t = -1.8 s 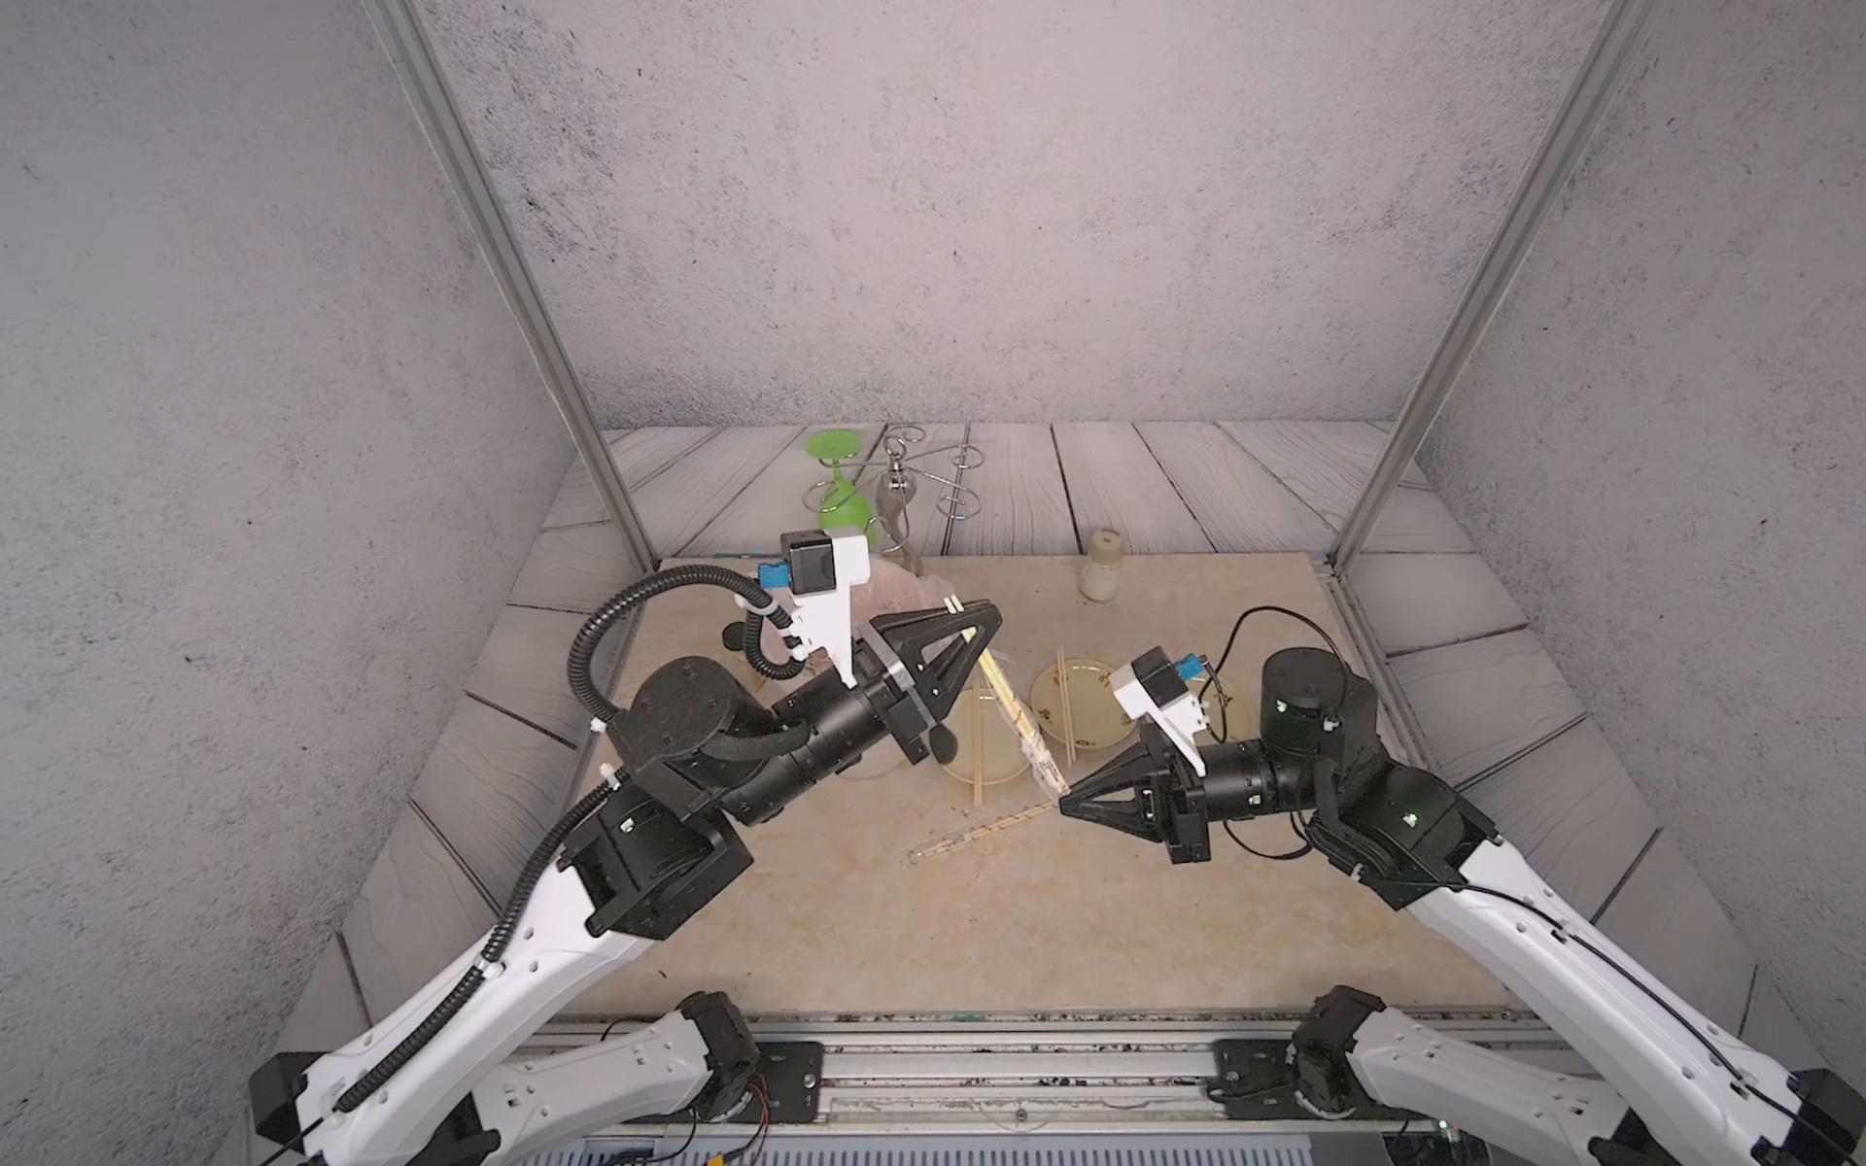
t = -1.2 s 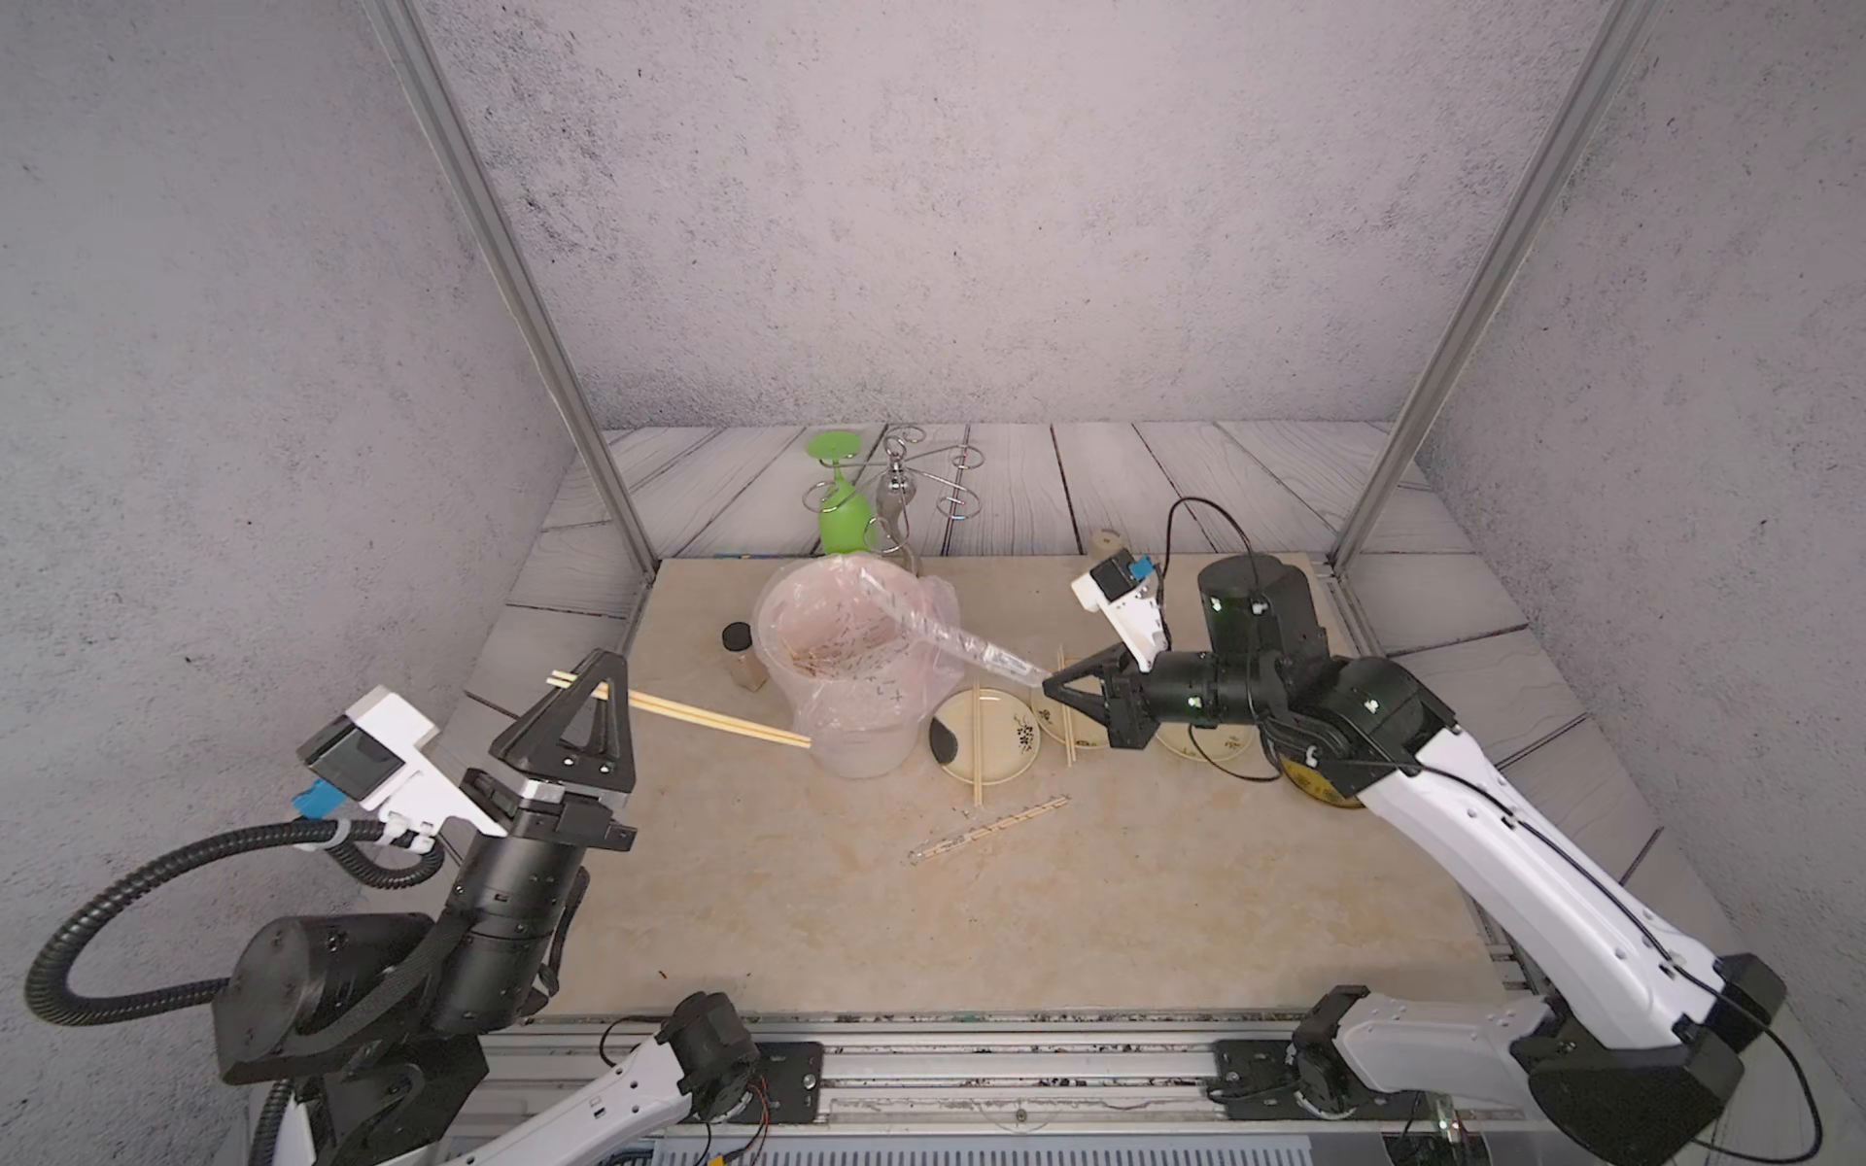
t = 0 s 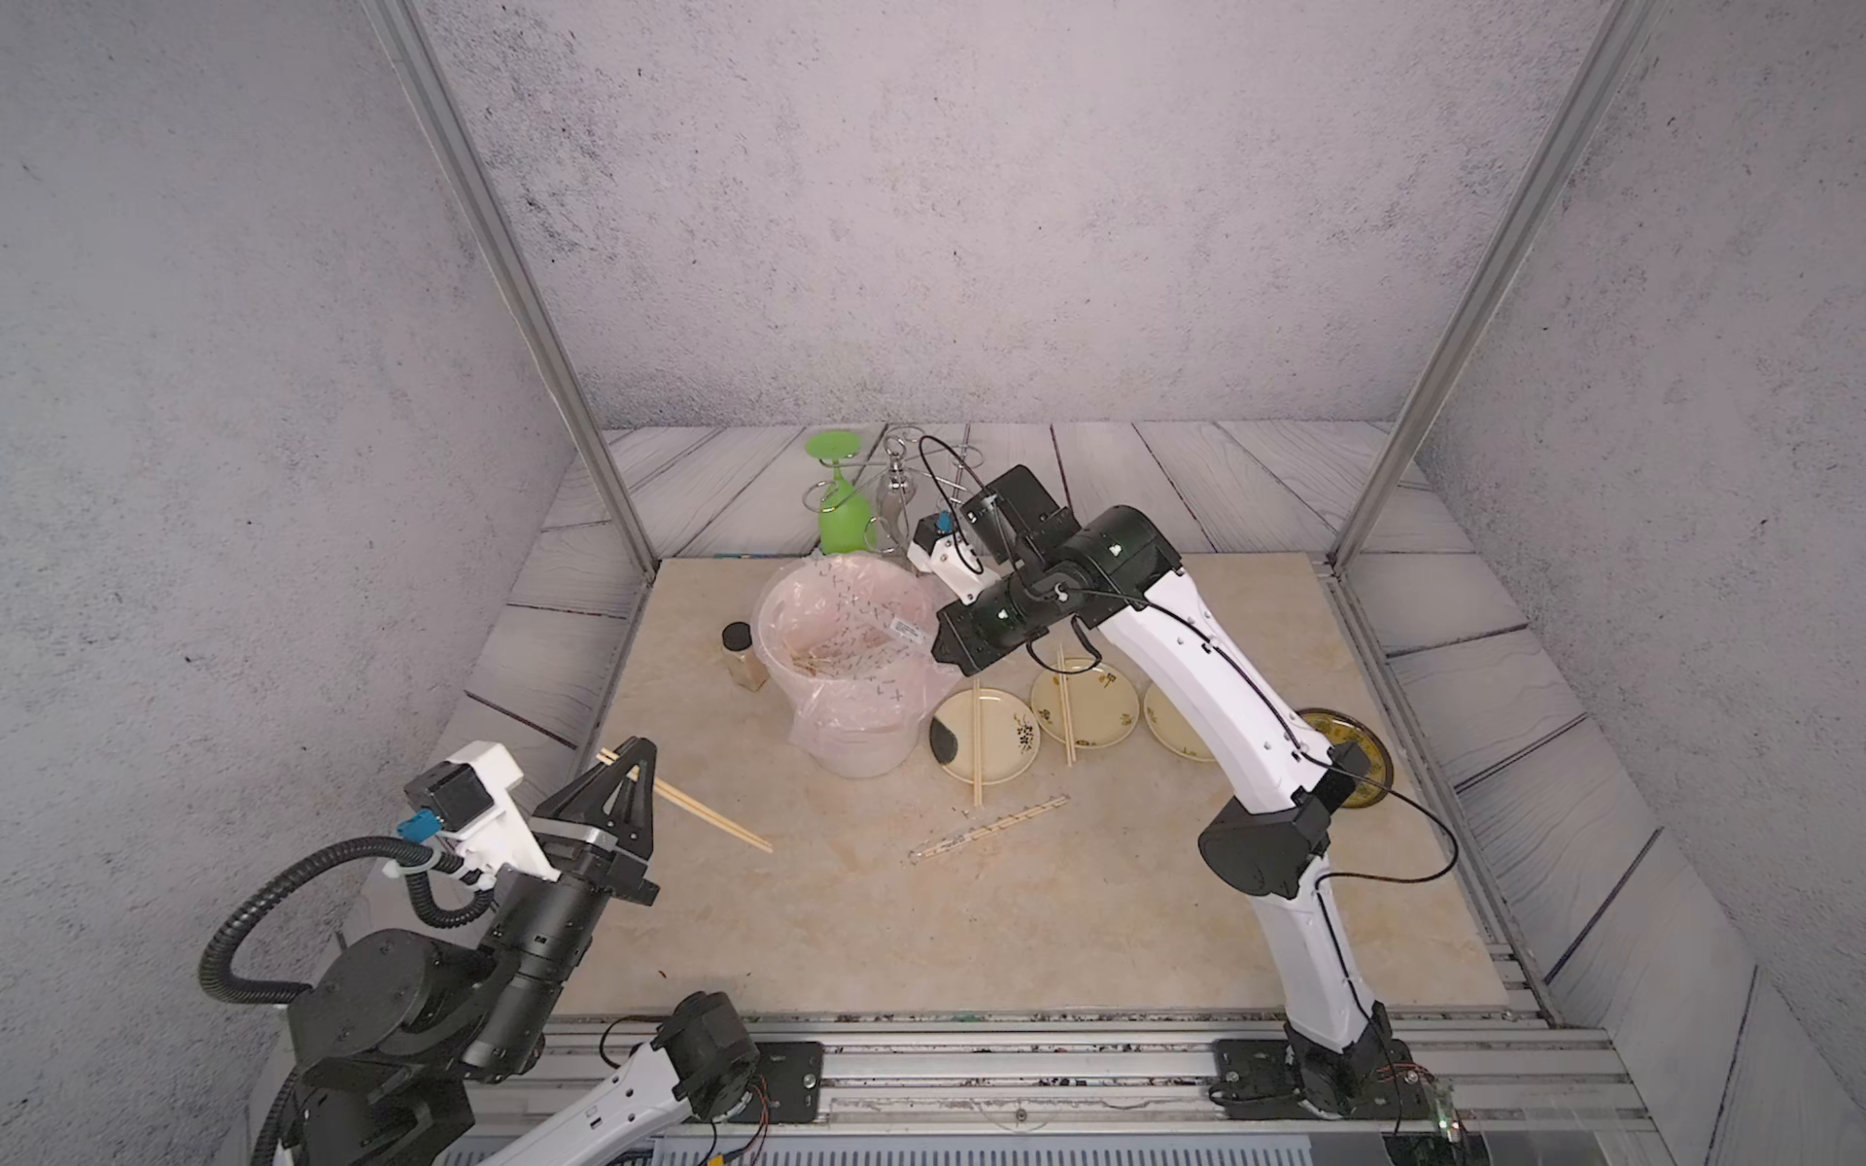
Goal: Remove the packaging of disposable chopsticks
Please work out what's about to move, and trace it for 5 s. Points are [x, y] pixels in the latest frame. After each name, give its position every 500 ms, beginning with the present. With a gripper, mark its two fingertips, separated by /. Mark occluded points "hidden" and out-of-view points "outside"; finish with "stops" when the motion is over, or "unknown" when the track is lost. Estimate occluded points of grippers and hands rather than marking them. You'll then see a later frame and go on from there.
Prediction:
pair of wooden chopsticks: [685, 802] [688, 802] [705, 799] [717, 799] [720, 799] [723, 796] [824, 772] [924, 753] [1002, 754] [1017, 745] [1106, 715]
clear plastic wrapper: [886, 633] [892, 641] hidden hidden hidden hidden hidden [959, 644] stops
robot's left gripper: [649, 742]/[653, 742] [651, 742]/[654, 742] [679, 739]/[683, 739] [684, 739]/[688, 739] [688, 738]/[691, 738] [690, 733]/[693, 734] [736, 716]/[740, 717] [937, 672]/[941, 674] [999, 668]/[1002, 669] [959, 646]/[996, 667] [892, 643]/[949, 664]
robot's right gripper: [934, 657]/[939, 654] [903, 644]/[929, 631] [856, 695]/[882, 675] [816, 692]/[846, 675] [834, 752]/[872, 738] [856, 746]/[904, 724] [916, 769]/[969, 737] [973, 778]/[985, 743] [978, 777]/[981, 762] [976, 775]/[977, 772] [1104, 712]/[1106, 712]

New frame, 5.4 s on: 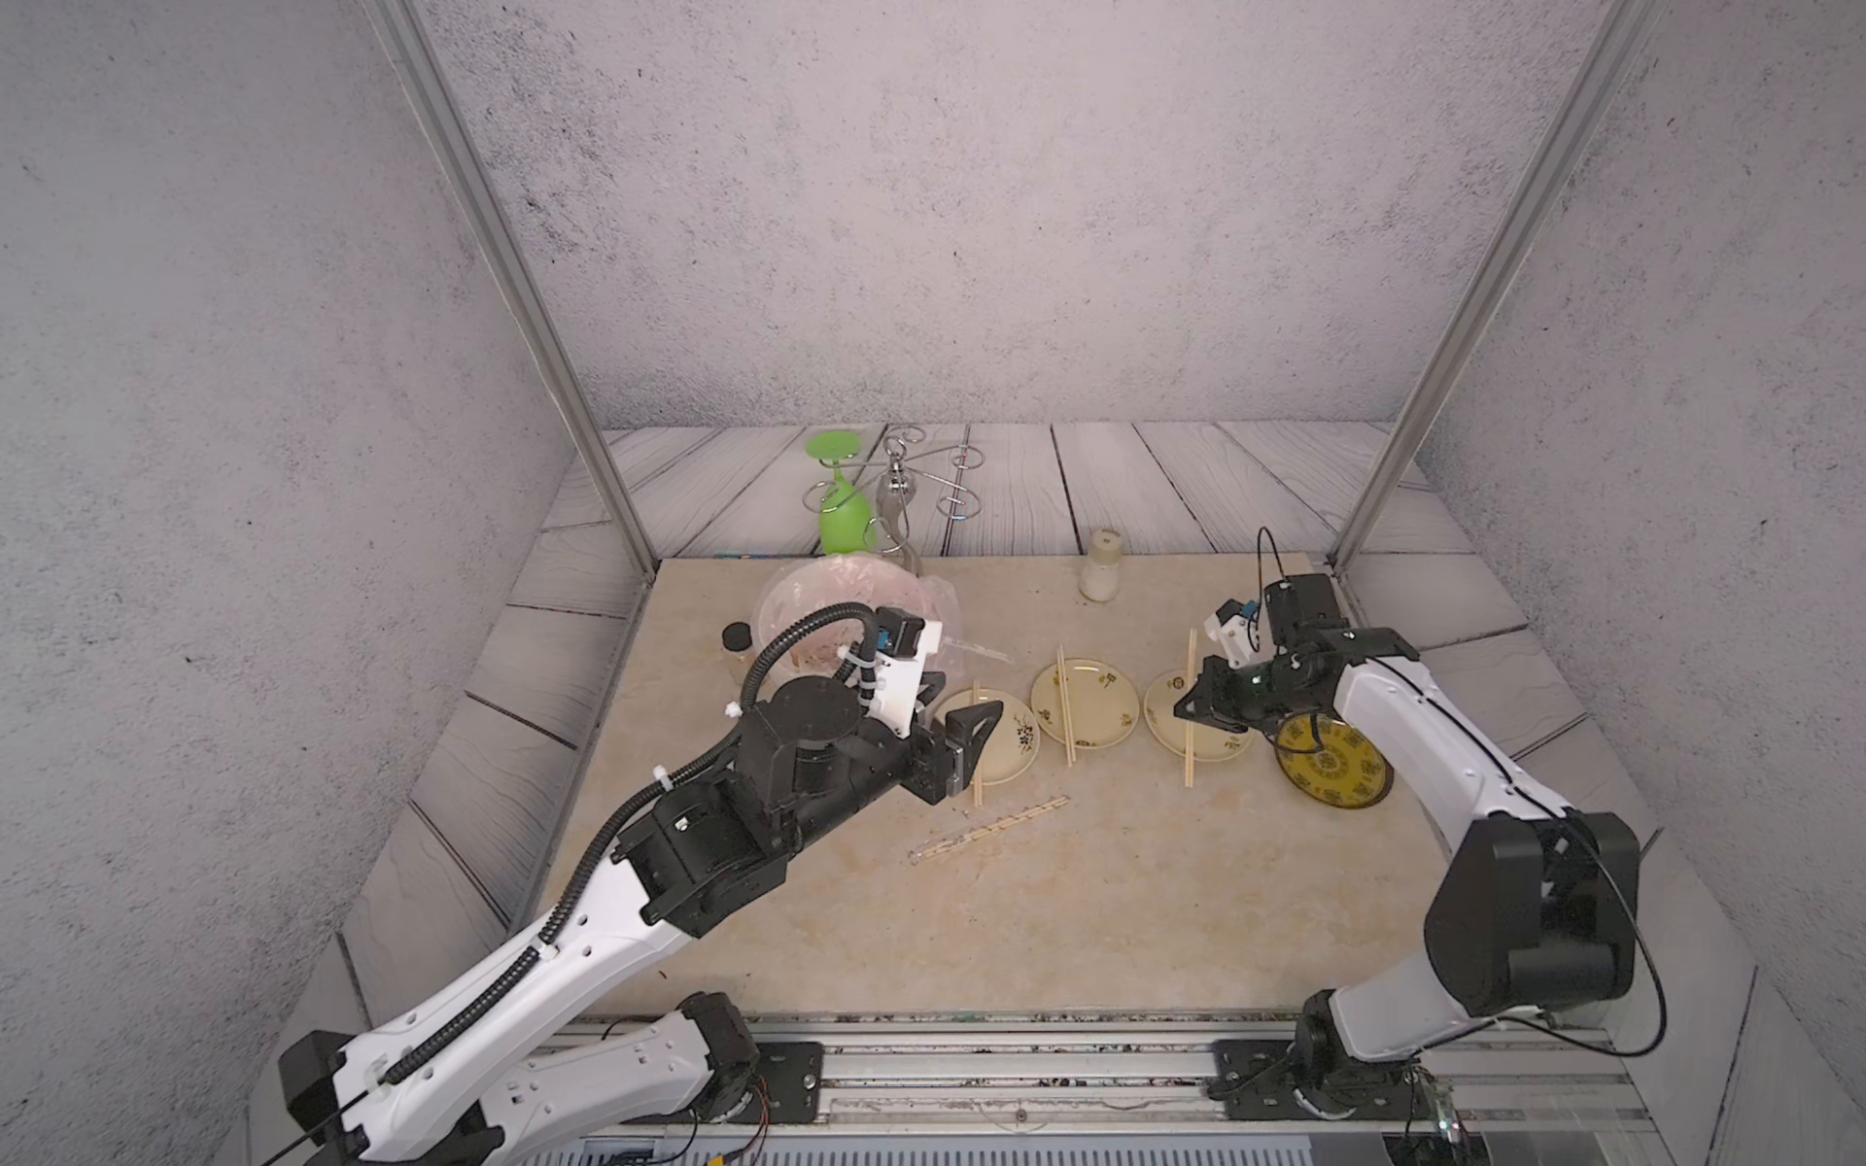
robot's left gripper: [945, 679]/[1000, 707] [953, 696]/[1005, 727] [946, 691]/[999, 721] [946, 690]/[999, 720] [946, 691]/[999, 720] [946, 691]/[1000, 720] [945, 692]/[999, 720] [929, 696]/[983, 724] [922, 694]/[975, 726] [964, 748]/[1005, 780] [997, 788]/[1031, 819]
robot's right gripper: [1177, 711]/[1180, 712] [1177, 717]/[1179, 718] [1176, 722]/[1178, 723] [1171, 723]/[1174, 725] [1172, 720]/[1176, 722] [1173, 723]/[1179, 727] [1169, 718]/[1185, 728] [1177, 720]/[1202, 734] [1203, 704]/[1234, 719] [1200, 699]/[1233, 711] [1196, 733]/[1229, 742]

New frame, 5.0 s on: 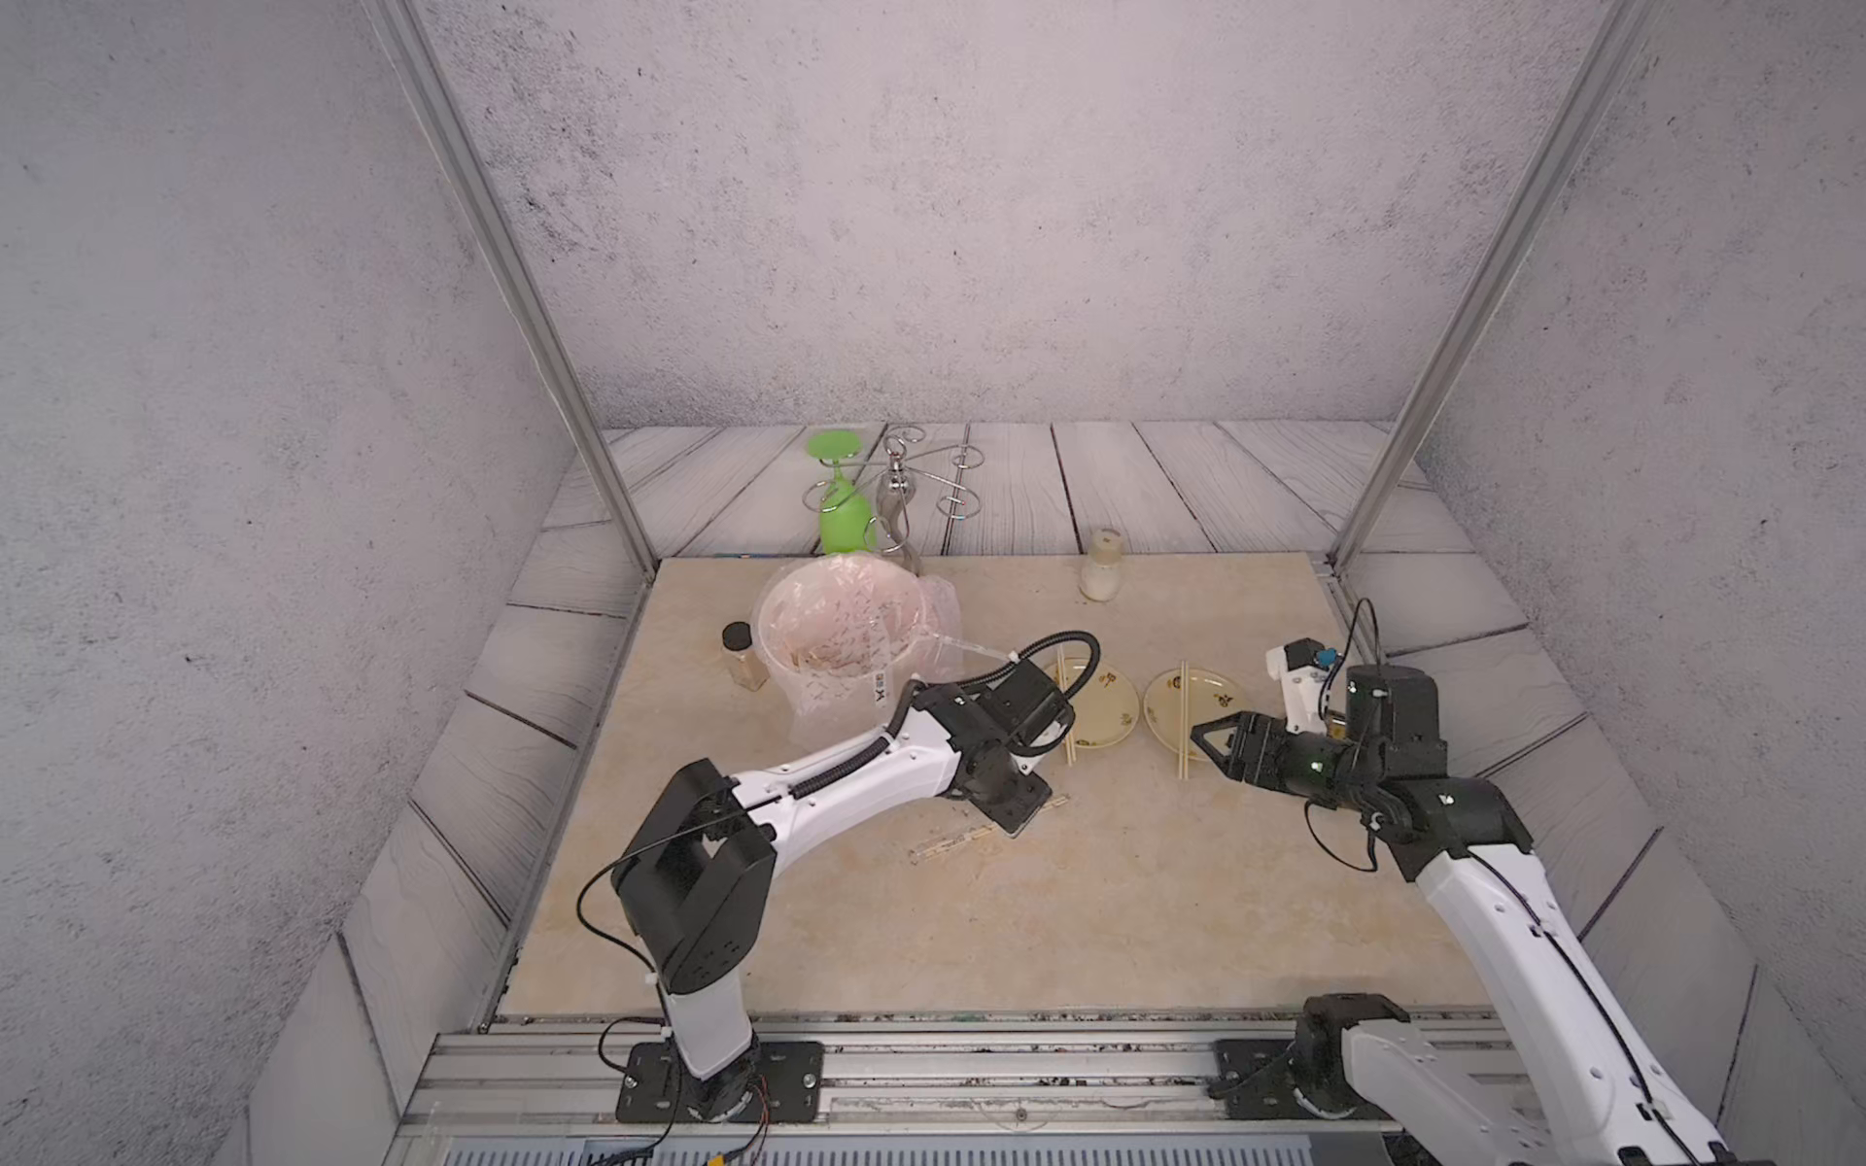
chopsticks in printed plastic sleeve: [988, 828] [988, 828] [989, 828] [994, 831] [1006, 845] [1003, 860] [1003, 872] [1038, 802] [1055, 703] [1044, 713] [1032, 723]
robot's left gripper: [997, 788]/[1031, 819] [1033, 801]/[1059, 833] [1040, 802]/[1061, 829] [1039, 801]/[1062, 826] [1052, 820]/[1060, 828] [1052, 831]/[1055, 834] [1050, 833]/[1054, 836] [1079, 741]/[1083, 744] [1057, 638]/[1062, 640] [1017, 633]/[1021, 634] [998, 622]/[1021, 630]
robot's right gripper: [1196, 733]/[1229, 742] [1200, 737]/[1236, 745] [1201, 741]/[1238, 749] [1201, 741]/[1238, 749] [1199, 743]/[1236, 751] [1198, 753]/[1235, 762] [1198, 754]/[1234, 763] [1186, 738]/[1210, 734] [1122, 748]/[1135, 714] [1026, 789]/[1040, 756] [1027, 778]/[1029, 775]

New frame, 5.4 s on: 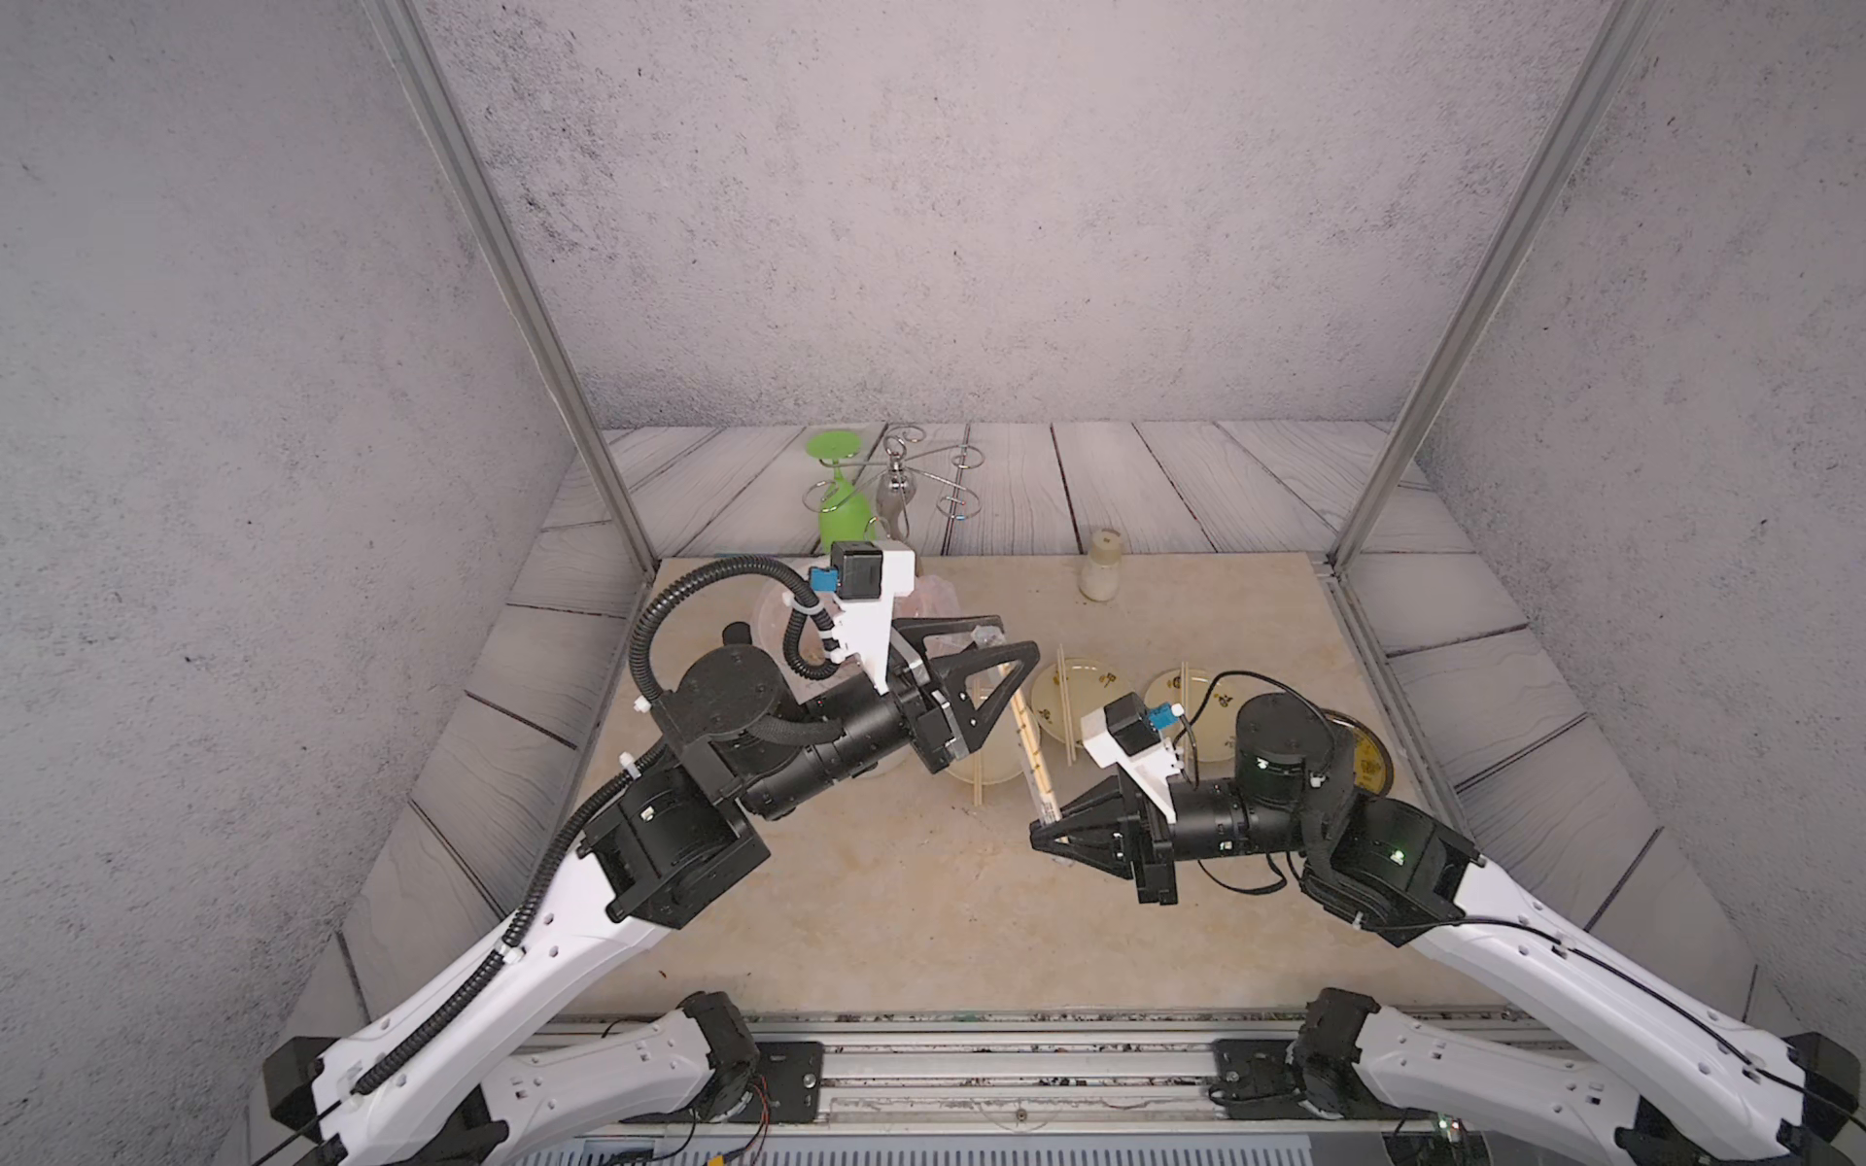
chopsticks in printed plastic sleeve: [1023, 732] [1018, 730] [1015, 721] [1019, 686] [1021, 677] [1033, 701] [1064, 735] [1061, 740] [1067, 749] [1053, 714] [1038, 678]
robot's left gripper: [1001, 624]/[1035, 650] [1025, 655]/[1038, 676] [1014, 661]/[1017, 664] [1030, 609]/[1033, 612] [1025, 614]/[1027, 617] [1035, 629]/[1036, 631] [1064, 670]/[1066, 671] [1061, 679]/[1062, 680] [1073, 702]/[1075, 703] [1035, 640]/[1037, 642] [1048, 615]/[1052, 618]
robot's right gripper: [1032, 838]/[1032, 834] [1029, 848]/[1028, 844] [1020, 849]/[1019, 846] [1037, 789]/[1038, 785] [1031, 779]/[1032, 776] [1037, 785]/[1038, 782] [1072, 820]/[1073, 817] [1065, 821]/[1066, 819] [1064, 809]/[1066, 808] [1032, 730]/[1032, 727] [1062, 758]/[1065, 714]

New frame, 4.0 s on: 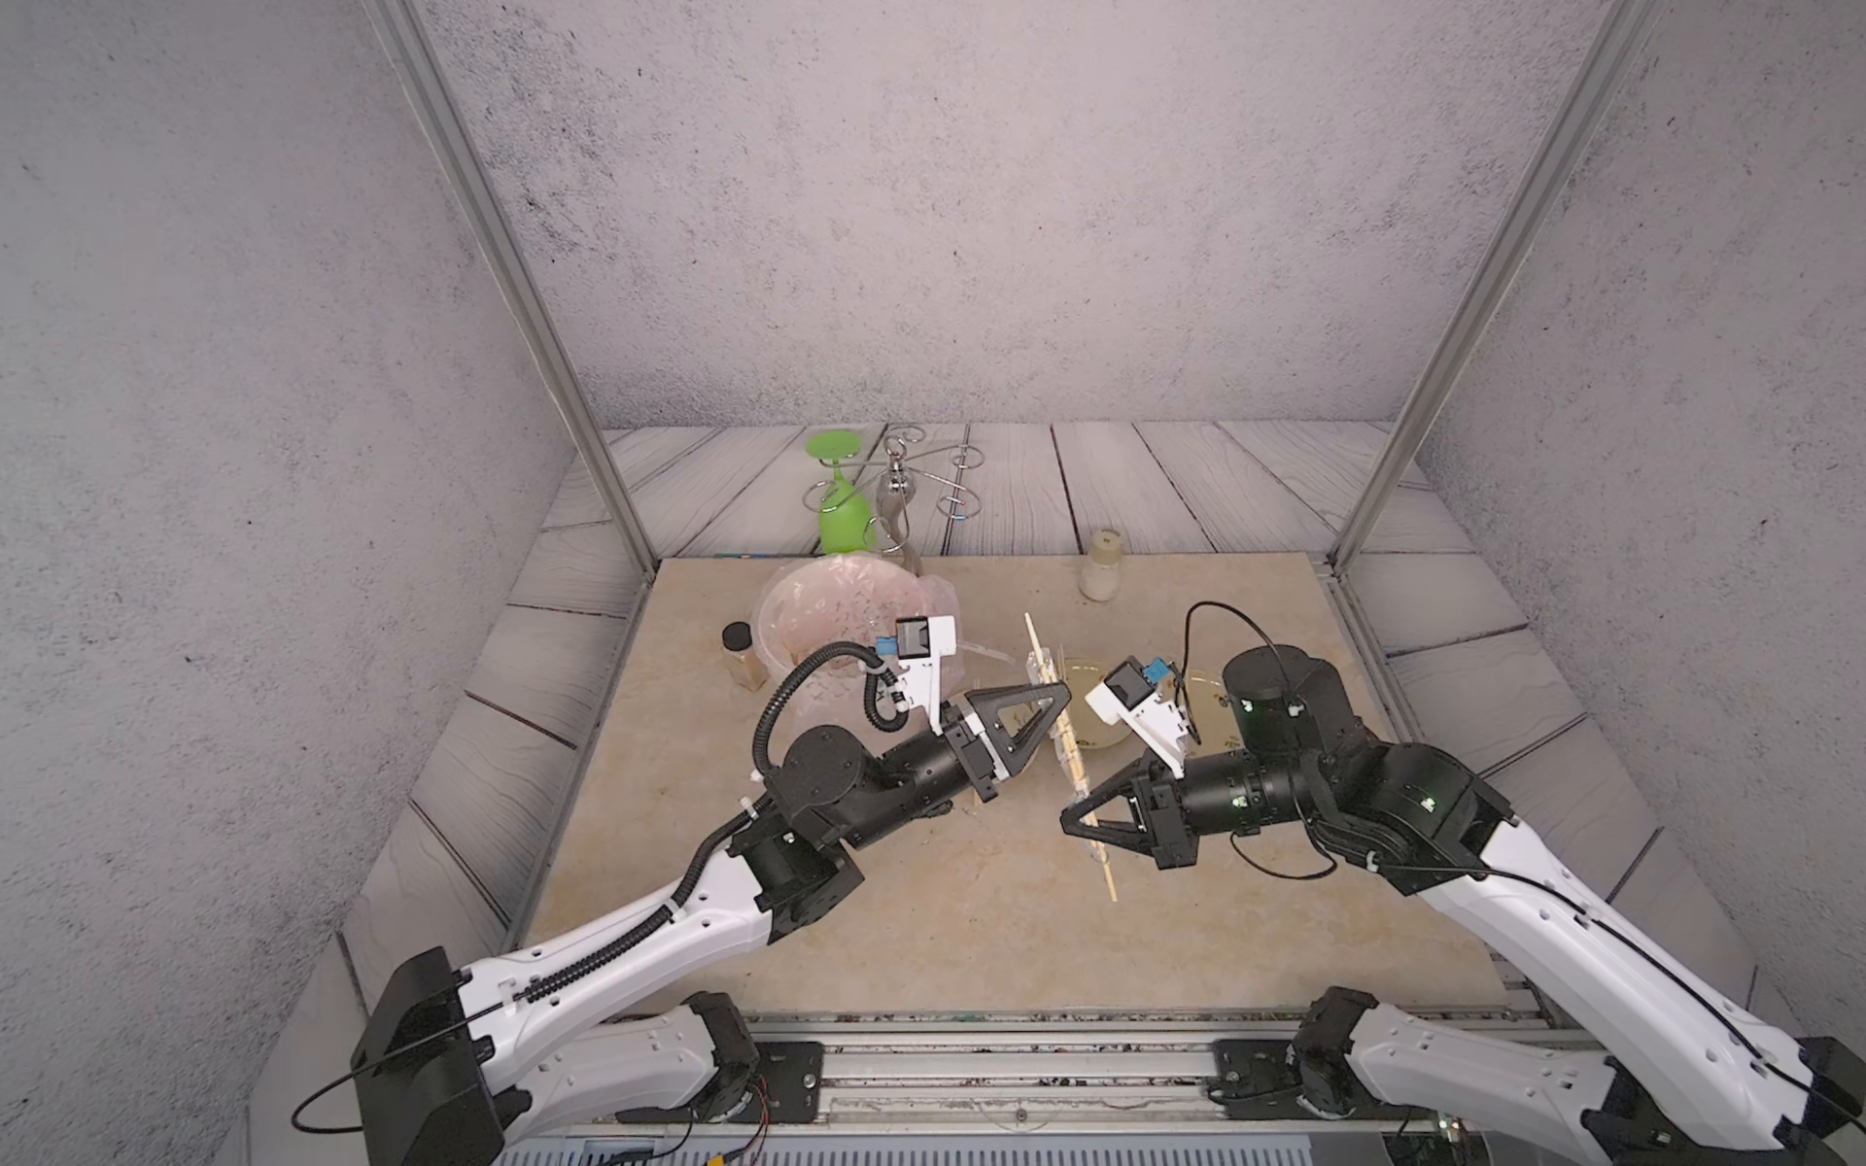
chopsticks in printed plastic sleeve: [1067, 749] [1053, 714] [1038, 678] [1026, 647] [1041, 653] [1038, 638] stops
robot's left gripper: [1073, 702]/[1075, 703] [1035, 641]/[1037, 642] [1048, 615]/[1052, 618] [1030, 594]/[1034, 597] [1043, 596]/[1046, 599] [1039, 586]/[1042, 589] [1058, 592]/[1061, 595] [1050, 593]/[1054, 597] stops
robot's right gripper: [1064, 809]/[1066, 808] [1032, 730]/[1032, 727] [1062, 758]/[1065, 714] [1055, 801]/[1055, 800] [1049, 805]/[1048, 803] [1044, 820]/[1043, 813] [1051, 809]/[1051, 806] [1051, 821]/[1049, 803] [1051, 813]/[1050, 812] [1059, 807]/[1059, 805] [1075, 799]/[1075, 797]

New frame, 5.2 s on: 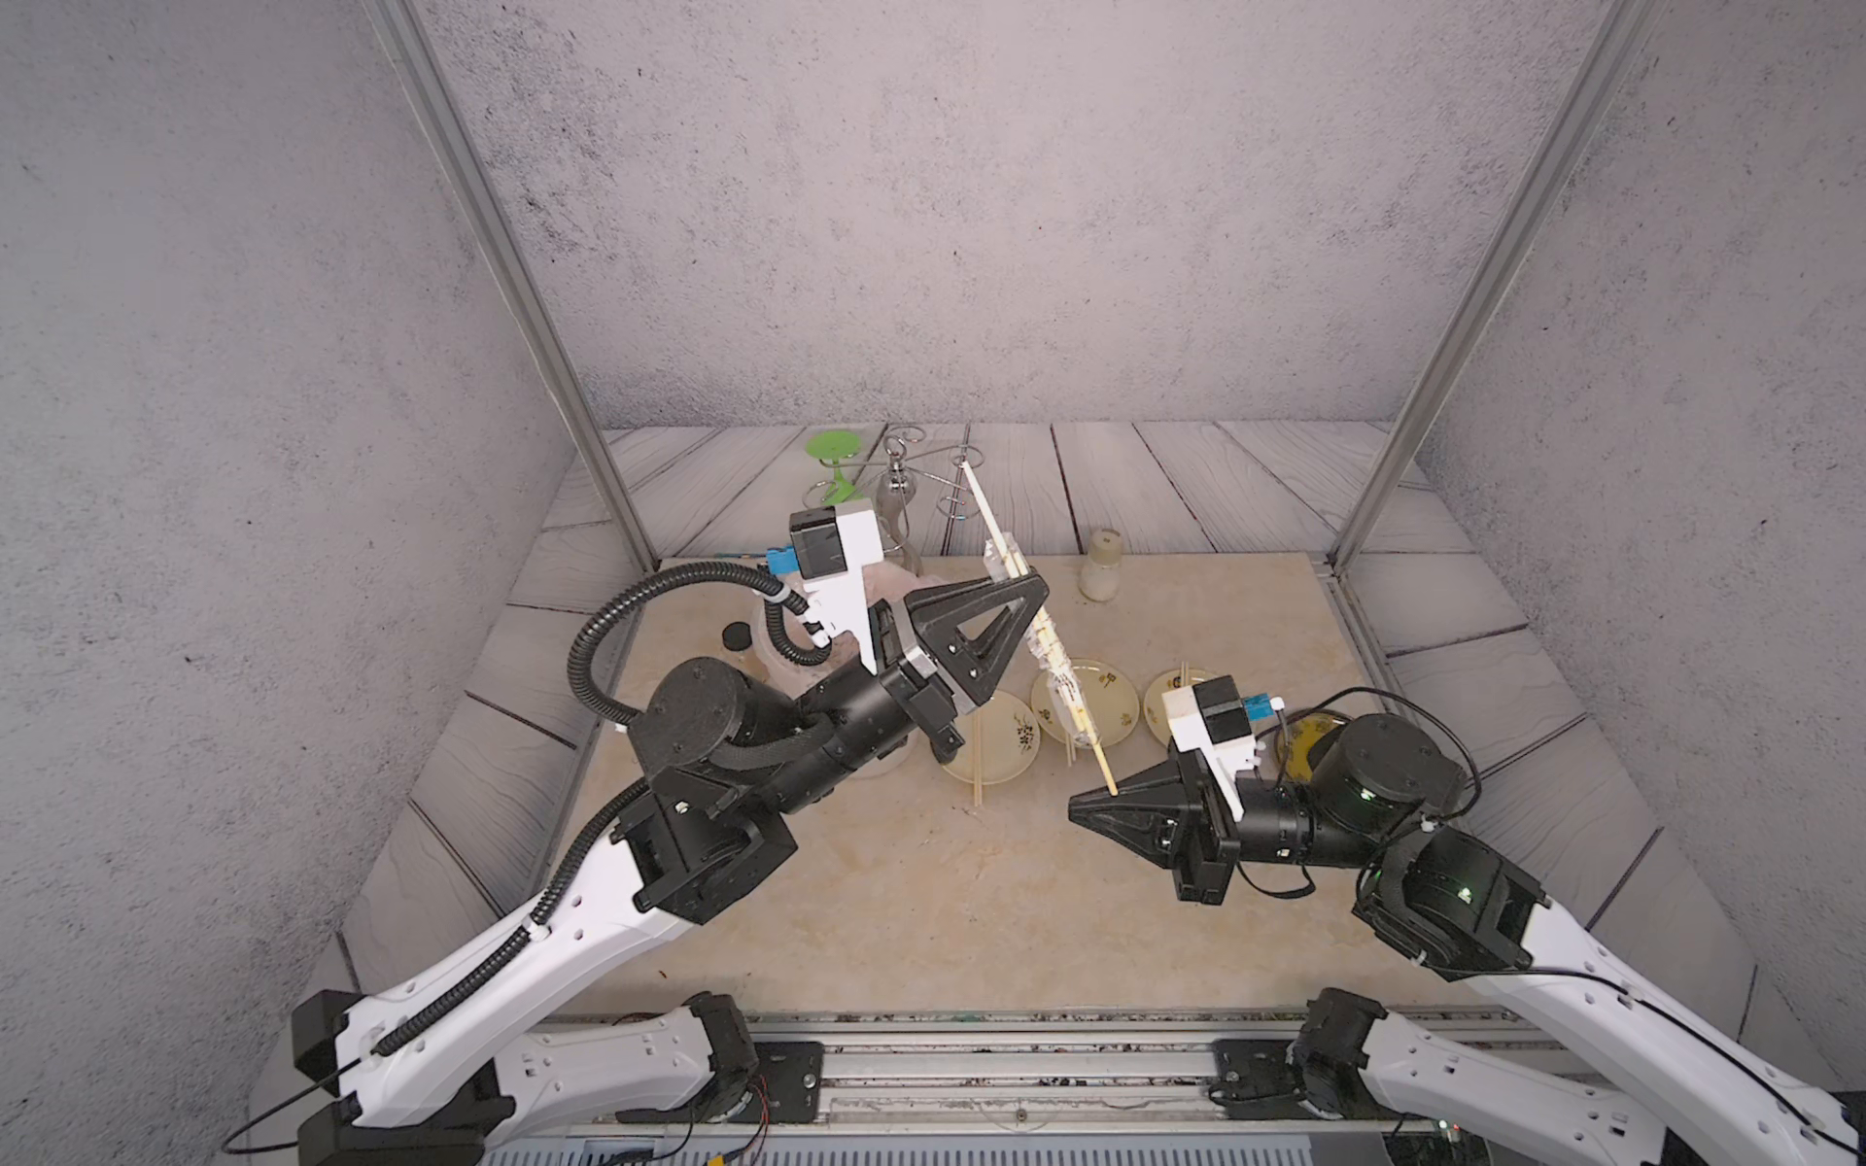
chopsticks in printed plastic sleeve: [1038, 633] [1050, 640] [1055, 648] [1057, 661] [1062, 676] [1074, 686] [1081, 721] [1071, 770] [1058, 752] [1057, 735] [1043, 759]
robot's left gripper: [1051, 588]/[1054, 591] [1065, 595]/[1067, 598] [1071, 609]/[1073, 611] [1071, 625]/[1073, 628] [1077, 647]/[1079, 650] [1094, 665]/[1096, 667] [1107, 697]/[1109, 700] [1080, 754]/[1083, 757] [1072, 731]/[1075, 734] [1069, 711]/[1072, 715] [1023, 669]/[1055, 705]
robot's right gripper: [1071, 801]/[1071, 800] [1069, 811]/[1069, 809] [1073, 817]/[1073, 815] [1073, 819]/[1073, 817] [1083, 828]/[1083, 826] [1084, 827]/[1085, 826] [1085, 824]/[1086, 822] [1100, 808]/[1106, 741] [1066, 803]/[1075, 747] [1044, 782]/[1045, 779] [1036, 806]/[1036, 802]

